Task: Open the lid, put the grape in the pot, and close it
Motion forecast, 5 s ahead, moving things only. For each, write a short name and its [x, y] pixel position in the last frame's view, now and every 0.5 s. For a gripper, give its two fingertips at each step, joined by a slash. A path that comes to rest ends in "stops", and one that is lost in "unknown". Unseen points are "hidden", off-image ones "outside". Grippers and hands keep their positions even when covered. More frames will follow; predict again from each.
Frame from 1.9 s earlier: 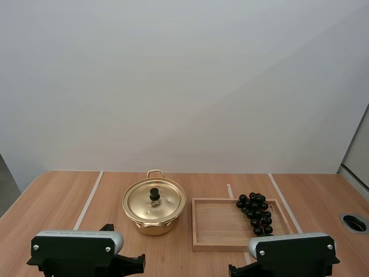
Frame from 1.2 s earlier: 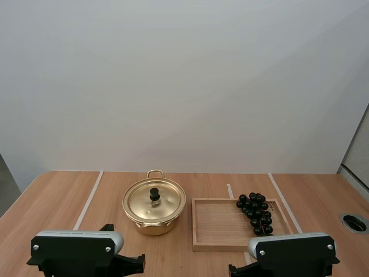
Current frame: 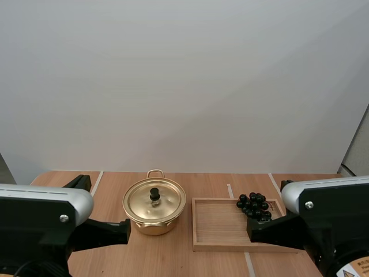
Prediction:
gold pot lid with black knob: [155, 200] [155, 200] [155, 200] [155, 200] [154, 199] [153, 198] [151, 192] [150, 177] [148, 163] [148, 154] [146, 134]
bunch of dark grapes: [257, 215] [257, 215] [257, 215] [257, 215] [257, 215] [257, 215] [257, 215] [257, 215] [257, 215] [258, 214] [258, 207]
robot's left gripper: [82, 184]/[82, 184] [62, 197]/[108, 201] [123, 178]/[153, 197] [149, 178]/[169, 193] [149, 183]/[167, 196] [154, 192]/[161, 196] [152, 173]/[159, 178] [147, 147]/[155, 154] [146, 143]/[154, 150] [146, 143]/[155, 150] [147, 138]/[155, 145]
robot's right gripper: [286, 188]/[286, 188] [261, 199]/[306, 196] [250, 212]/[289, 208] [248, 215]/[285, 212] [248, 214]/[285, 211] [248, 214]/[285, 211] [245, 212]/[279, 208] [254, 203]/[284, 203] [248, 216]/[274, 213] [246, 220]/[271, 217] [250, 217]/[268, 214]

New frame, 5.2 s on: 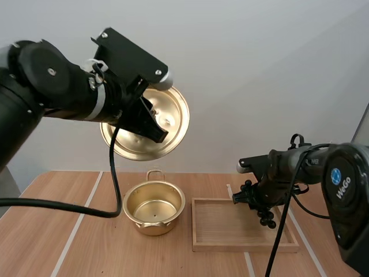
gold pot lid with black knob: [145, 121] [135, 69] [123, 46] [115, 31] [115, 31] [115, 32] [113, 44] [118, 87] [137, 147] [152, 195] [153, 198]
bunch of dark grapes: [258, 202] [202, 173] [173, 181] [157, 185] [154, 197] [150, 203] [149, 204] [149, 204] hidden hidden hidden
robot's left gripper: [142, 109]/[152, 117] [128, 55]/[142, 65] [105, 11]/[123, 22] [104, 11]/[122, 21] [104, 11]/[123, 21] [104, 11]/[122, 22] [99, 13]/[117, 24] [120, 88]/[132, 97] [147, 163]/[154, 170] [153, 187]/[159, 192] [154, 187]/[160, 193]
robot's right gripper: [250, 206]/[267, 204] [203, 178]/[218, 172] [161, 181]/[175, 172] [154, 191]/[166, 182] [146, 198]/[167, 185] [148, 182]/[168, 171] [172, 181]/[172, 181] [219, 183]/[219, 183] [239, 199]/[239, 199] [245, 200]/[246, 200] [245, 200]/[246, 200]

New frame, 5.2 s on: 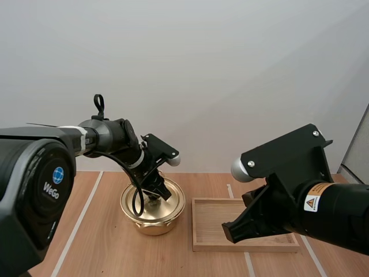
robot's left gripper: [153, 188]/[161, 196] [151, 171]/[169, 187] [136, 140]/[161, 161] [133, 153]/[133, 153] [118, 175]/[118, 175] [108, 188]/[108, 188] [111, 216]/[111, 216] [104, 233]/[104, 233] stops
robot's right gripper: [245, 200]/[246, 200] [245, 200]/[246, 200] [258, 189]/[258, 189] [275, 185]/[275, 185] [283, 179]/[284, 179] [266, 198]/[266, 198] [262, 226]/[262, 226] [262, 242]/[262, 242] stops

